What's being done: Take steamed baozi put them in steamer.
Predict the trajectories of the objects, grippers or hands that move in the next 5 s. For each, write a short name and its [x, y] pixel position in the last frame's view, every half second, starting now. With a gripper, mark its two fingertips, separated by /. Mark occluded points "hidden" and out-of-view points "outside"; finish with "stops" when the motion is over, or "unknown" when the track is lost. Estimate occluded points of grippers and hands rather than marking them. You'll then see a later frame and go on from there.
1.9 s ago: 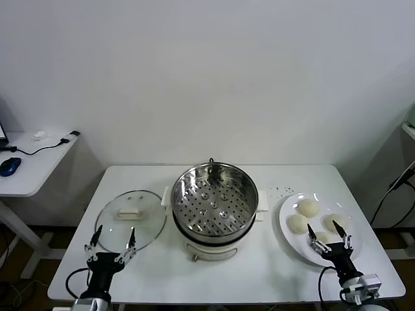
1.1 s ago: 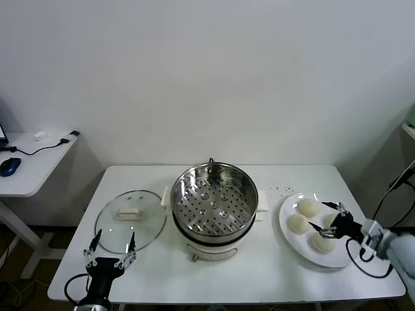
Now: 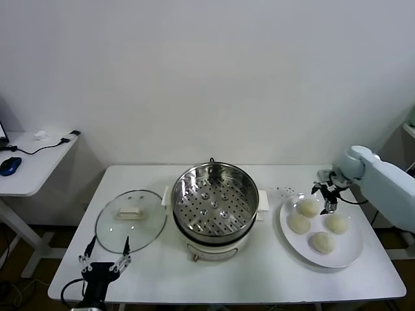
white baozi: [309, 207] [309, 207] [307, 206] [302, 195] [265, 164] [226, 165] [215, 183] [214, 185] [214, 187] stops
left gripper: [96, 235]/[128, 236] [96, 237]/[128, 238] [96, 239]/[128, 240] [96, 241]/[128, 242] [96, 245]/[128, 245] [97, 248]/[129, 249] [96, 248]/[128, 250] [96, 249]/[128, 250] [95, 249]/[128, 250] [95, 251]/[127, 251] [94, 253]/[126, 254]
right gripper: [320, 214]/[312, 194] [316, 217]/[307, 198] [314, 213]/[305, 197] [308, 200]/[300, 187] [273, 167]/[259, 157] [236, 162]/[218, 158] [230, 175]/[210, 172] [241, 172]/[222, 163] [253, 169]/[234, 155] [267, 177]/[250, 160] [284, 203]/[272, 184]

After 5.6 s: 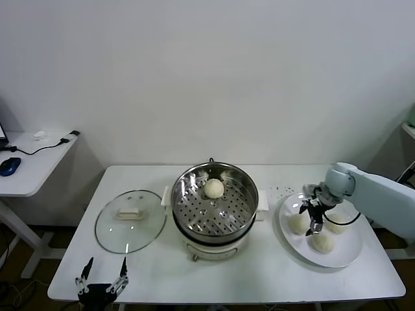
white baozi: [298, 224] [298, 224] [298, 218] [281, 203] [240, 183] [204, 173] [191, 199] [191, 203] stops
left gripper: [93, 257]/[125, 257] [93, 257]/[125, 257] [93, 257]/[126, 257] [97, 256]/[129, 256] [101, 255]/[133, 255] [105, 253]/[136, 255] stops
right gripper: [305, 235]/[299, 214] [303, 234]/[298, 214] [302, 226]/[299, 210] [285, 210]/[282, 194] [244, 191]/[241, 175] [209, 181]/[206, 164] [196, 205]/[193, 190] [197, 216]/[190, 190] [213, 200]/[207, 176] [269, 203]/[261, 179] [312, 232]/[304, 208]

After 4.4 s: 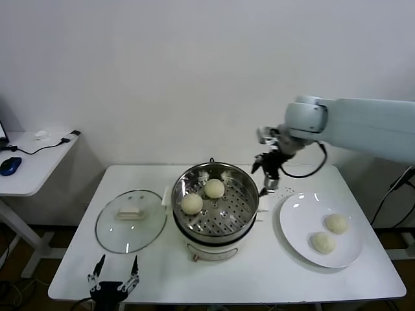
white baozi: [322, 242] [322, 242] [322, 242] [322, 242] [322, 241] [301, 227] [264, 206] [228, 184] [220, 210] [215, 226] [214, 225]
left gripper: [104, 254]/[137, 255] [105, 255]/[137, 256] [106, 257]/[137, 258] [104, 259]/[136, 259] [106, 259]/[137, 260] [106, 259]/[138, 260] stops
right gripper: [259, 196]/[252, 173] [308, 227]/[300, 203] [329, 251]/[321, 227] [327, 254]/[320, 231] [326, 251]/[321, 231] [305, 234]/[298, 219] [271, 207]/[259, 198] [238, 181]/[220, 177] [230, 206]/[211, 204] [227, 221]/[203, 218] [242, 212]/[214, 202]

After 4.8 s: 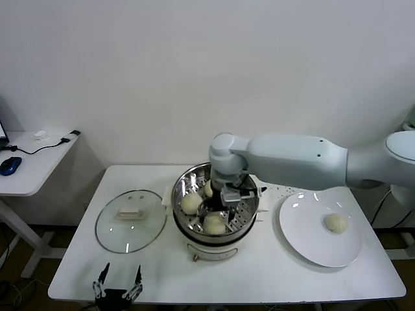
white baozi: [336, 223] [336, 223] [336, 223] [336, 223] [336, 223] [335, 222] [335, 222] [313, 193] [290, 172] [260, 183] [230, 193]
left gripper: [109, 262]/[140, 264] [109, 259]/[140, 261] [108, 255]/[140, 257] [108, 257]/[140, 259] [108, 260]/[140, 262] [108, 261]/[140, 264] [109, 262]/[140, 264] [115, 261]/[146, 264] [121, 261]/[152, 264] [123, 258]/[154, 263] [126, 256]/[156, 261]
right gripper: [230, 221]/[198, 214] [261, 199]/[239, 184] [291, 176]/[281, 154] [330, 210]/[323, 188] [343, 228]/[336, 206] [341, 230]/[335, 211] [337, 230]/[332, 213] [315, 202]/[312, 185] [291, 181]/[290, 164] [262, 191]/[261, 174] [233, 201]/[231, 184]

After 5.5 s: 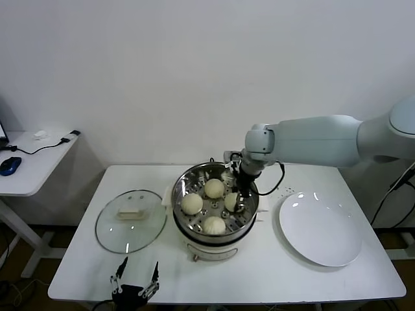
left gripper: [128, 256]/[158, 261] [128, 255]/[159, 260] [125, 255]/[156, 259] [116, 248]/[145, 254] [106, 241]/[135, 250] [97, 234]/[125, 245] [105, 222]/[116, 238] [118, 209]/[123, 225] [124, 199]/[127, 214] [126, 199]/[128, 211] [128, 198]/[129, 208]
right gripper: [236, 211]/[234, 192] [239, 213]/[234, 189] [241, 196]/[238, 173] [254, 189]/[259, 171] [268, 183]/[280, 169] [281, 177]/[302, 167] [302, 193]/[324, 188] [307, 199]/[330, 195] [305, 202]/[328, 198] [303, 206]/[325, 202] [300, 211]/[322, 206]

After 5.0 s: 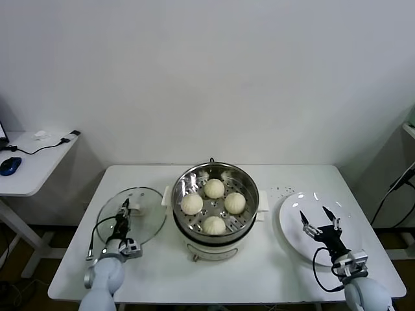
glass lid with white handle: [131, 218] [124, 216] [115, 214] [101, 205] [130, 193] [173, 190] [205, 193] [215, 198] stops
left gripper: [128, 198]/[129, 208] [122, 196]/[122, 205] [112, 192]/[113, 202] [98, 181]/[99, 191] [128, 166]/[128, 177] [171, 163]/[171, 174] [204, 168]/[204, 179] [213, 172]/[213, 183] [214, 176]/[214, 185] [214, 175]/[214, 186] [209, 169]/[210, 187]
right gripper: [300, 211]/[322, 206] [301, 212]/[324, 207] [303, 213]/[326, 208] [303, 211]/[326, 206] [302, 208]/[325, 202] [305, 207]/[327, 202] [309, 208]/[332, 203] stops

